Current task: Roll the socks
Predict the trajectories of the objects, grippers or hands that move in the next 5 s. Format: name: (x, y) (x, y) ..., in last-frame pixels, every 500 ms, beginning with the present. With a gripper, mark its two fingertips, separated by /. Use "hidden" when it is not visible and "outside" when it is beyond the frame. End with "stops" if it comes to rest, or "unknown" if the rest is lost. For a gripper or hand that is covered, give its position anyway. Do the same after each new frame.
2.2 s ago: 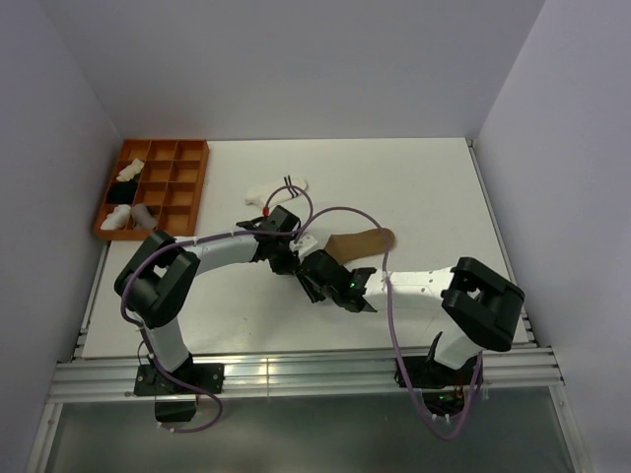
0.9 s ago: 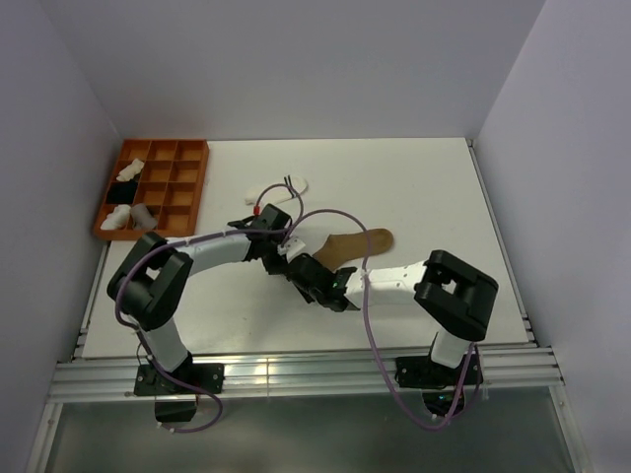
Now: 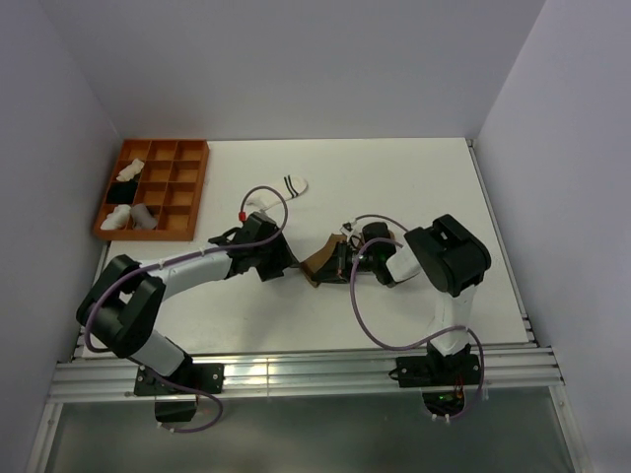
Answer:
brown sock: (346, 250) (346, 250) (346, 250) (346, 250) (346, 250) (346, 250) (346, 250) (345, 251) (341, 255) (338, 258) (335, 260)
robot's left gripper: (283, 273)/(298, 264) (290, 274)/(305, 266) (296, 269)/(310, 261) (302, 265)/(303, 265) (305, 265)/(305, 265) (304, 266)/(304, 266) (304, 266)/(304, 266) (304, 266)/(304, 266) (301, 265)/(304, 264) (262, 253)/(283, 242) (274, 271)/(293, 261)
robot's right gripper: (313, 278)/(313, 278) (313, 279)/(313, 279) (313, 279)/(313, 279) (314, 279)/(314, 279) (315, 267)/(321, 266) (308, 280)/(316, 276) (309, 282)/(317, 276) (310, 283)/(318, 277) (314, 280)/(314, 280) (304, 283)/(304, 283) (305, 283)/(305, 283)

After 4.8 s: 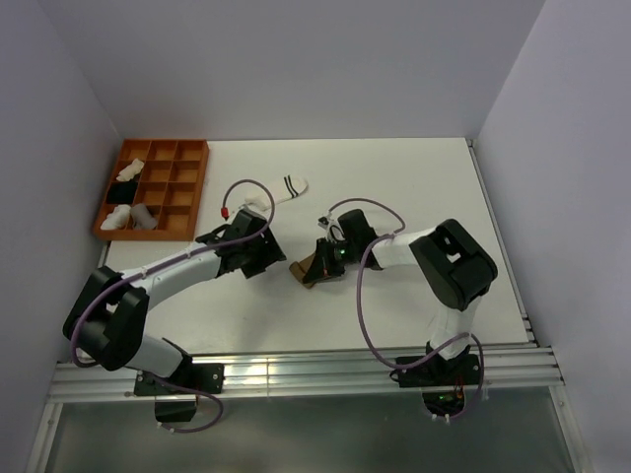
robot's left gripper: (265, 268)/(284, 257) (281, 273)/(298, 263) (291, 275)/(300, 270) (298, 272)/(300, 270) (298, 271)/(300, 270) (298, 271)/(301, 270) (298, 271)/(301, 270) (292, 271)/(305, 266) (275, 269)/(298, 257) (284, 270)/(304, 258) (293, 275)/(311, 265)
robot's right gripper: (305, 281)/(305, 281) (307, 285)/(307, 285) (308, 285)/(308, 285) (313, 272)/(320, 271) (308, 284)/(318, 277) (306, 285)/(315, 278) (305, 289)/(313, 282) (311, 284)/(311, 284) (312, 282)/(312, 282) (318, 283)/(318, 283) (320, 285)/(320, 285)

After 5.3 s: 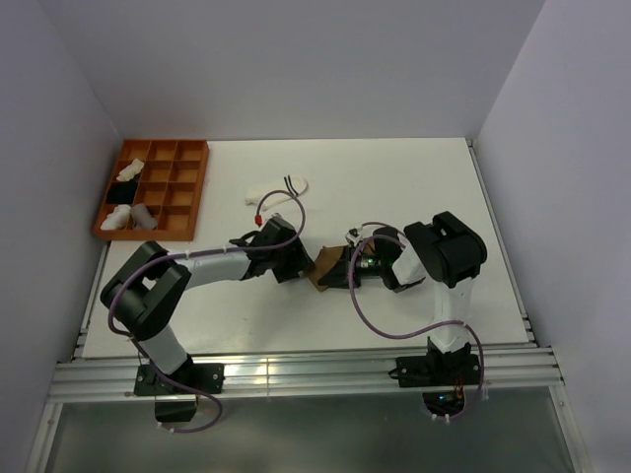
robot's left gripper: (299, 274)/(314, 266) (308, 271)/(312, 268) (306, 272)/(310, 270) (302, 273)/(307, 271) (302, 273)/(306, 272) (302, 273)/(307, 272) (298, 273)/(307, 269) (278, 269)/(300, 258) (268, 271)/(291, 258) (284, 278)/(305, 268) (292, 278)/(309, 269)
robot's right gripper: (320, 284)/(320, 284) (320, 283)/(322, 284) (323, 276)/(332, 274) (309, 287)/(321, 279) (306, 290)/(317, 281) (311, 287)/(318, 281) (314, 283)/(314, 283) stops

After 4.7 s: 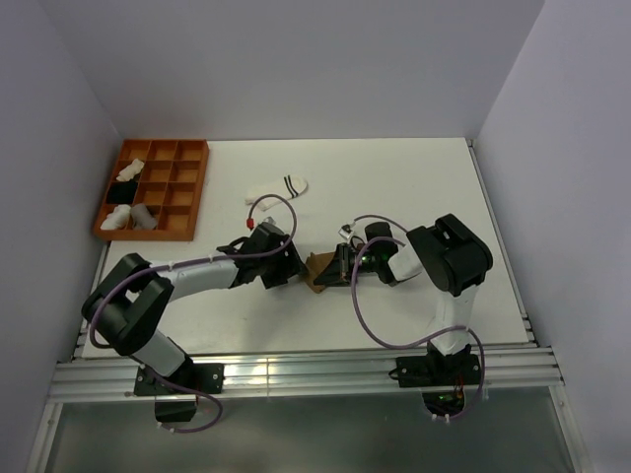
robot's left gripper: (287, 280)/(307, 270) (296, 275)/(310, 268) (305, 271)/(307, 269) (304, 271)/(306, 270) (304, 271)/(306, 270) (303, 271)/(306, 270) (290, 272)/(302, 267) (264, 268)/(285, 255) (273, 274)/(293, 263) (285, 274)/(303, 264) (294, 271)/(304, 266)

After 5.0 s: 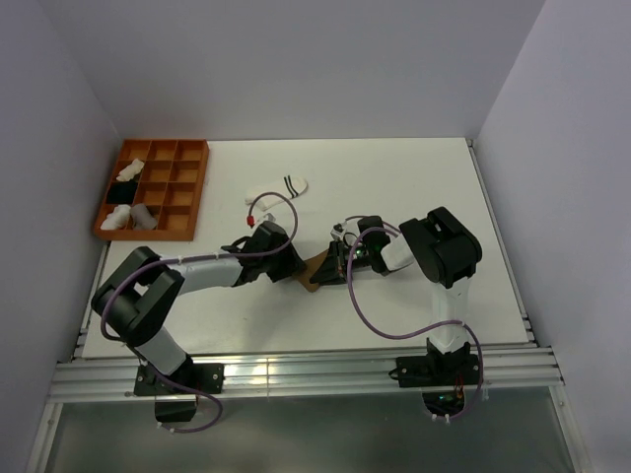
robot's right gripper: (312, 281)/(313, 282) (314, 276)/(320, 277) (307, 277)/(319, 270) (305, 288)/(317, 278) (304, 287)/(316, 278) (304, 287)/(316, 278) (304, 283)/(316, 275) (306, 288)/(316, 281) (313, 283)/(313, 283) (323, 279)/(323, 279) (326, 278)/(326, 278)

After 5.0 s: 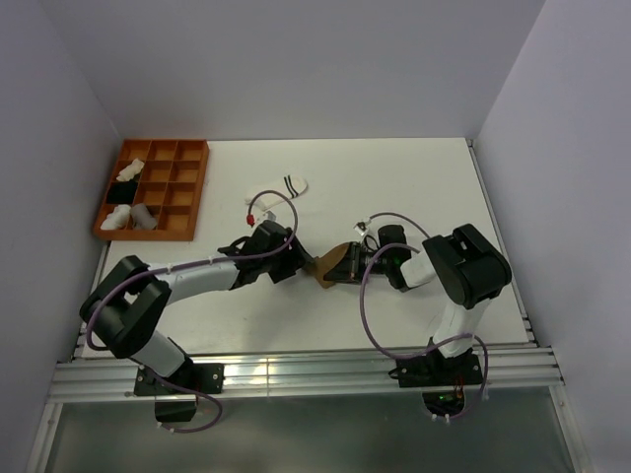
robot's left gripper: (295, 271)/(313, 260) (300, 272)/(317, 262) (305, 269)/(322, 260) (310, 266)/(320, 261) (314, 263)/(316, 262) (311, 265)/(313, 265) (311, 266)/(313, 265) (311, 266)/(313, 265) (308, 264)/(310, 263) (284, 269)/(306, 259) (275, 267)/(297, 253)
robot's right gripper: (326, 278)/(326, 278) (327, 278)/(327, 278) (326, 278)/(326, 278) (326, 278)/(326, 278) (328, 274)/(333, 276) (321, 275)/(332, 270) (310, 282)/(322, 274) (312, 282)/(325, 274) (317, 276)/(317, 276) stops

